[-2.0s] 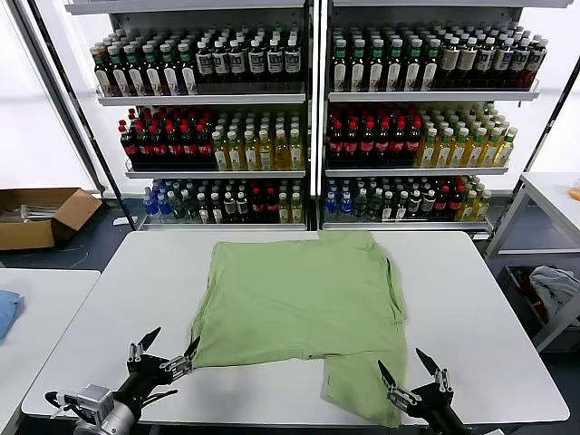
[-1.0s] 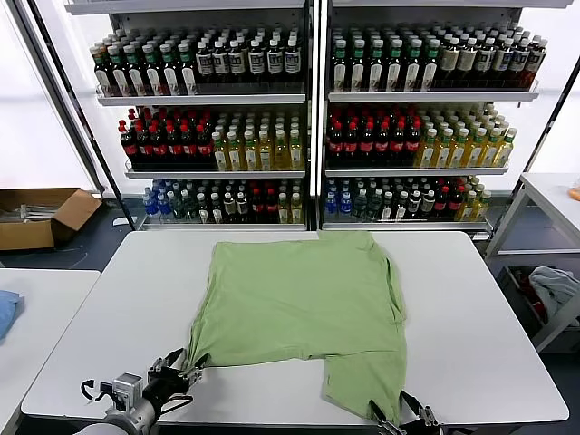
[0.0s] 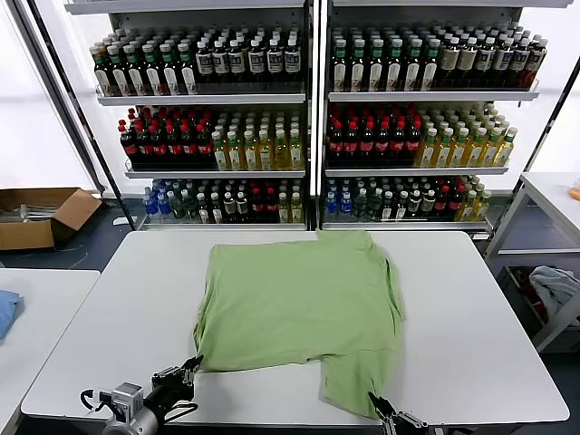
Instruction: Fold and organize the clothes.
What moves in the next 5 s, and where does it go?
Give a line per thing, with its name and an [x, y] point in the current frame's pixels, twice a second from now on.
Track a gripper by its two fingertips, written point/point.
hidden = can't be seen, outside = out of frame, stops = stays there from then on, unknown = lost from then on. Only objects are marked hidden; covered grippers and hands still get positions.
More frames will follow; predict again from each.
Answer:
green polo shirt: [305, 313] [303, 322] [303, 324] [304, 303] [304, 294] [304, 294] [304, 294] [303, 294] [302, 300] [299, 319] [293, 343]
robot's left gripper: [201, 353]/[203, 354] [195, 360]/[197, 361] [203, 344]/[205, 344] [203, 303]/[205, 303] [201, 298]/[205, 298] [182, 306]/[204, 305] [187, 316]/[212, 315] [201, 320]/[208, 320] [199, 326]/[201, 326] [190, 349]/[192, 349] [171, 372]/[178, 373]
robot's right gripper: [369, 394]/[367, 395] [376, 401]/[374, 402] [381, 358]/[379, 359] [387, 305]/[385, 306] [381, 292]/[373, 294] [399, 312]/[372, 320] [400, 332]/[375, 338] [388, 339]/[382, 340] [387, 344]/[384, 345] [391, 373]/[388, 374] [401, 385]/[389, 390]

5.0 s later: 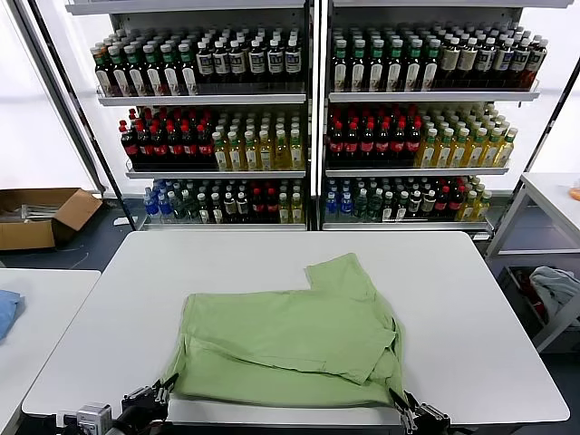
green polo shirt: [293, 343] [293, 344] [293, 344] [293, 344] [293, 344] [293, 344] [292, 345] [290, 346] [289, 347] [289, 364] [290, 372]
robot's left gripper: [171, 372]/[178, 373] [144, 347]/[174, 350] [155, 310]/[189, 314] [172, 292]/[202, 295] [185, 295]/[213, 298] [197, 298]/[208, 300] [201, 296]/[203, 297] [196, 289]/[198, 289] [191, 296]/[193, 296] [186, 325]/[188, 325] [178, 343]/[180, 344]
robot's right gripper: [401, 385]/[389, 390] [416, 328]/[383, 339] [396, 279]/[367, 288] [377, 262]/[351, 269] [365, 261]/[343, 268] [349, 268]/[342, 270] [348, 261]/[346, 262] [355, 259]/[353, 259] [362, 286]/[361, 286] [369, 332]/[367, 333] [375, 358]/[372, 359]

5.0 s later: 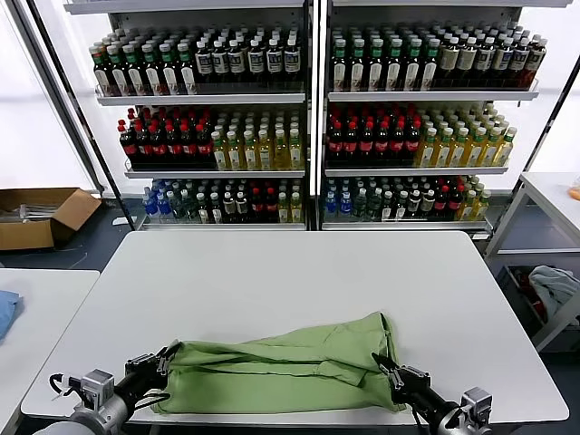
green polo shirt: [290, 372] [289, 374] [290, 375] [291, 375] [292, 375] [257, 366] [215, 355] [172, 344] [179, 345] [199, 348] [206, 351]
robot's left gripper: [178, 343]/[180, 344] [162, 341]/[177, 345] [147, 352]/[185, 356] [145, 378]/[185, 372] [163, 383]/[183, 379] [175, 376]/[178, 375] [122, 333]/[125, 332] [61, 288]/[64, 288] [130, 280]/[133, 281] [201, 305]/[203, 306] [239, 331]/[257, 334]
robot's right gripper: [375, 358]/[372, 359] [388, 350]/[374, 354] [411, 342]/[380, 350] [413, 339]/[380, 347] [413, 334]/[380, 342] [412, 329]/[379, 337] [410, 321]/[377, 330] [409, 319]/[375, 328] [407, 324]/[374, 334] stops

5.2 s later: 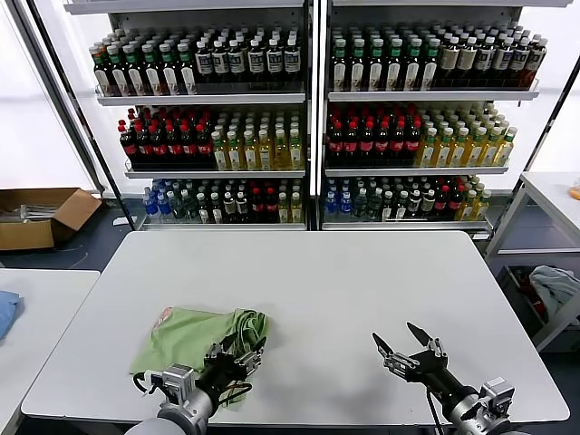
green polo shirt: [205, 353] [205, 353] [205, 353] [208, 353] [212, 352] [197, 348] [124, 330] [79, 308] [162, 309] [233, 312] [248, 320]
robot's left gripper: [238, 332]/[265, 337] [186, 305]/[223, 309] [139, 317]/[174, 314] [150, 334]/[183, 329] [170, 339]/[185, 336] [162, 332]/[165, 332] [60, 303]/[63, 302] [42, 270]/[45, 269] [192, 279]/[194, 278] [269, 286]/[274, 285] [263, 289]/[287, 284]
robot's right gripper: [405, 328]/[371, 337] [403, 329]/[370, 338] [400, 329]/[367, 339] [398, 327]/[365, 336] [396, 325]/[363, 335] [393, 321]/[360, 331] [392, 316]/[360, 325] [399, 318]/[367, 326] [403, 321]/[372, 328] [402, 321]/[370, 330] [387, 318]/[356, 326]

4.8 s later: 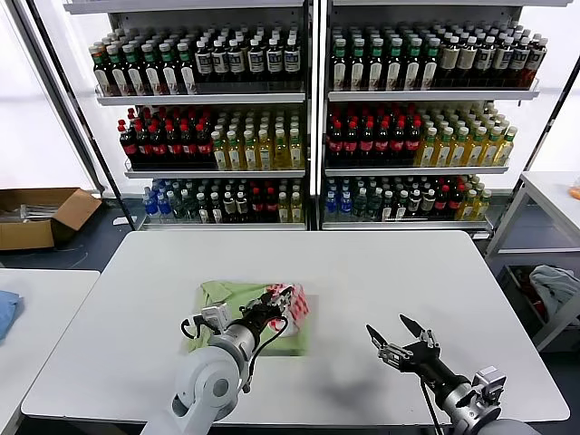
green polo shirt: [248, 320] [248, 320] [248, 320] [248, 320] [282, 323] [292, 324] stops
robot's left gripper: [275, 291]/[291, 288] [216, 282]/[248, 277] [177, 274]/[212, 269] [165, 272]/[200, 267] [168, 277]/[203, 271] [173, 283]/[208, 277] [171, 291]/[206, 285] [172, 292]/[207, 286] [171, 293]/[206, 287] [170, 290]/[205, 284] [151, 280]/[187, 276]
robot's right gripper: [397, 320]/[365, 329] [357, 312]/[327, 320] [311, 307]/[287, 314] [296, 316]/[289, 319] [330, 323]/[328, 324] [353, 303]/[336, 312] [339, 303]/[310, 316] [335, 295]/[305, 307] [306, 301]/[276, 314] [312, 293]/[281, 307] [387, 267]/[352, 275]

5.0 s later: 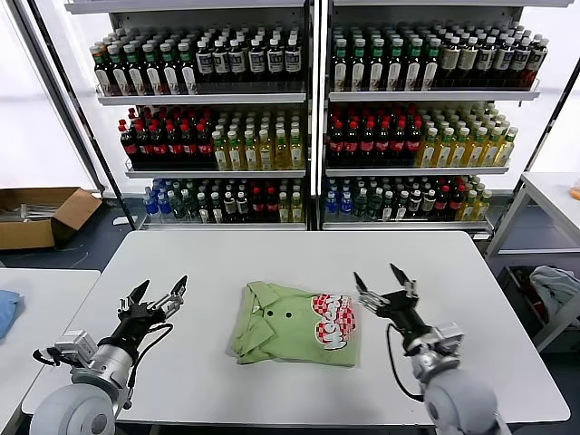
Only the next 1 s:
robot's left gripper: [151, 280]/[187, 276] [143, 270]/[182, 271] [135, 271]/[176, 274]
robot's right gripper: [387, 267]/[352, 275] [439, 304]/[401, 308] [453, 319]/[413, 322]

